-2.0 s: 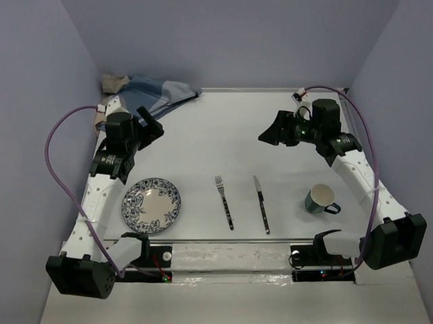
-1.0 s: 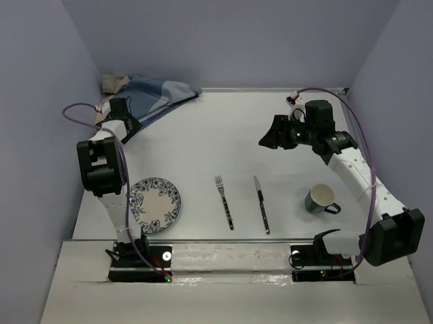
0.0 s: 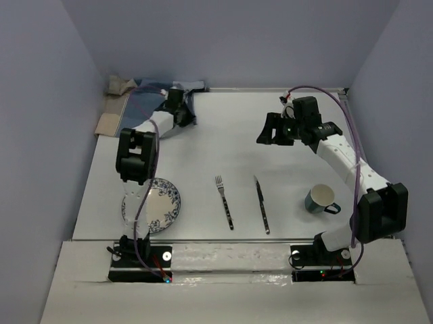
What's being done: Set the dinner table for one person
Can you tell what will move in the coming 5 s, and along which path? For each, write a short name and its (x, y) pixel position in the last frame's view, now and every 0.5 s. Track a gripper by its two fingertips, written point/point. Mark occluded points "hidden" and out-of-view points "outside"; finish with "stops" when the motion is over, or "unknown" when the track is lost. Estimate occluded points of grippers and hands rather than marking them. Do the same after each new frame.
blue and tan striped placemat: (150, 109) (175, 118) (175, 118) (175, 118) (175, 118) (175, 118) (179, 111) (229, 58) (221, 97) (226, 82) (228, 120)
robot's left gripper: (194, 120)/(194, 120) (205, 129)/(219, 124) (118, 165)/(125, 153) (118, 160)/(123, 148) (122, 153)/(122, 152) (124, 151)/(124, 151) (132, 113)/(132, 113) (111, 17)/(111, 17) (140, 45)/(140, 45) (150, 59)/(150, 59) (167, 150)/(167, 150)
robot's right gripper: (256, 140)/(269, 141) (256, 128)/(267, 130) (246, 133)/(258, 137) (242, 136)/(253, 139) (240, 130)/(251, 134) (239, 128)/(241, 129) (244, 109)/(244, 109) (318, 13)/(318, 13) (306, 47)/(306, 47) (309, 61)/(309, 61) (291, 143)/(291, 143)

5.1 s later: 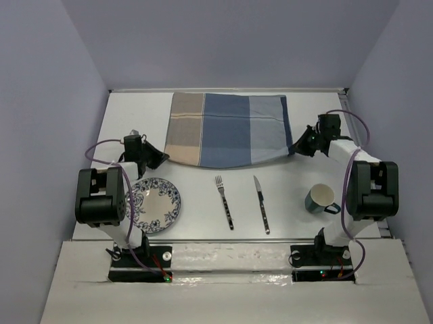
blue floral plate: (151, 205) (151, 205) (151, 205) (151, 205) (151, 205) (151, 205) (174, 181) (222, 118) (222, 131) stops
robot's left gripper: (167, 155)/(167, 155) (166, 165)/(166, 165) (166, 169)/(167, 169) (156, 148)/(167, 135) (158, 107)/(175, 100) (144, 144)/(165, 139) (116, 124)/(142, 117) (152, 126)/(175, 120) (158, 131)/(180, 126) (159, 134)/(181, 129) (170, 157)/(191, 157)
robot's right gripper: (290, 148)/(290, 148) (291, 163)/(291, 163) (294, 161)/(294, 161) (275, 145)/(288, 150) (196, 184)/(206, 184) (173, 200)/(174, 200) (188, 183)/(188, 183) (241, 125)/(241, 125) (241, 137)/(241, 137) (238, 134)/(247, 142) (292, 152)/(300, 157)

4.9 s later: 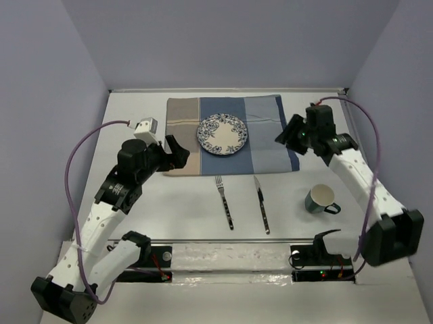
dark green mug: (321, 199) (321, 199) (327, 181) (308, 133) (282, 114) (267, 103) (271, 101) stops
robot's left gripper: (167, 153)/(188, 151) (177, 159)/(199, 162) (176, 156)/(197, 158) (174, 150)/(196, 149) (174, 151)/(196, 149) (176, 152)/(198, 150) (177, 152)/(199, 151) (175, 150)/(198, 148) (177, 156)/(199, 154) (183, 179)/(202, 178) (183, 185)/(202, 183)
robot's right gripper: (278, 140)/(287, 146) (310, 180)/(319, 187) (316, 184)/(316, 184) (286, 90)/(286, 90) (264, 102)/(264, 102) (262, 103)/(262, 103) (261, 103)/(268, 102) (256, 99)/(273, 96) (256, 106)/(272, 107) (265, 209)/(275, 209) (263, 221)/(267, 221)

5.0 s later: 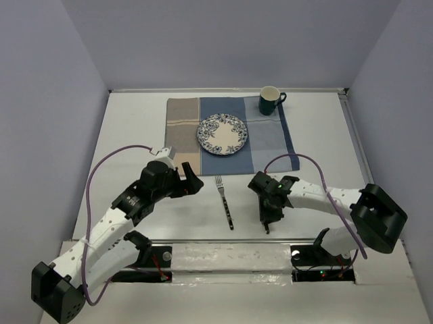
dark-handled knife: (261, 205) (255, 164) (256, 123) (257, 134) stops
dark-handled fork: (225, 202) (225, 202) (225, 202) (225, 202) (225, 202) (225, 202) (227, 202) (217, 188) (189, 150) (184, 133) (188, 134)
robot's left gripper: (183, 185)/(202, 183) (184, 187)/(203, 183) (187, 190)/(206, 186) (191, 196)/(211, 192) (192, 197)/(212, 193) (206, 206)/(226, 204) (225, 209)/(236, 207) (224, 212)/(224, 212) (185, 153)/(185, 153) (185, 137)/(185, 137) (189, 139)/(189, 139)
robot's right gripper: (263, 221)/(267, 221) (258, 181)/(258, 181) (260, 137)/(260, 137) (260, 147)/(260, 147) (260, 148)/(261, 148) (255, 144)/(269, 146) (257, 151)/(270, 153) (259, 153)/(272, 153) (260, 154)/(273, 155) (262, 156)/(275, 157) (261, 158)/(275, 159)

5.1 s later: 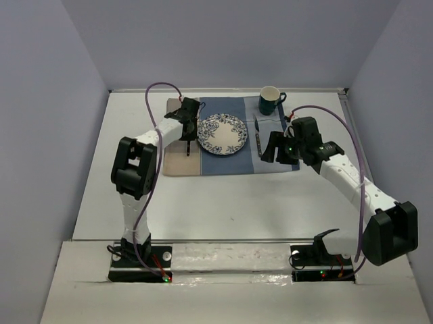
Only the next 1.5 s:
robot's left gripper: (190, 139)/(190, 139) (190, 141)/(190, 141) (179, 145)/(196, 145) (164, 105)/(188, 100)
robot's right gripper: (261, 158)/(275, 159) (261, 158)/(275, 159) (260, 151)/(278, 152) (271, 111)/(294, 112)

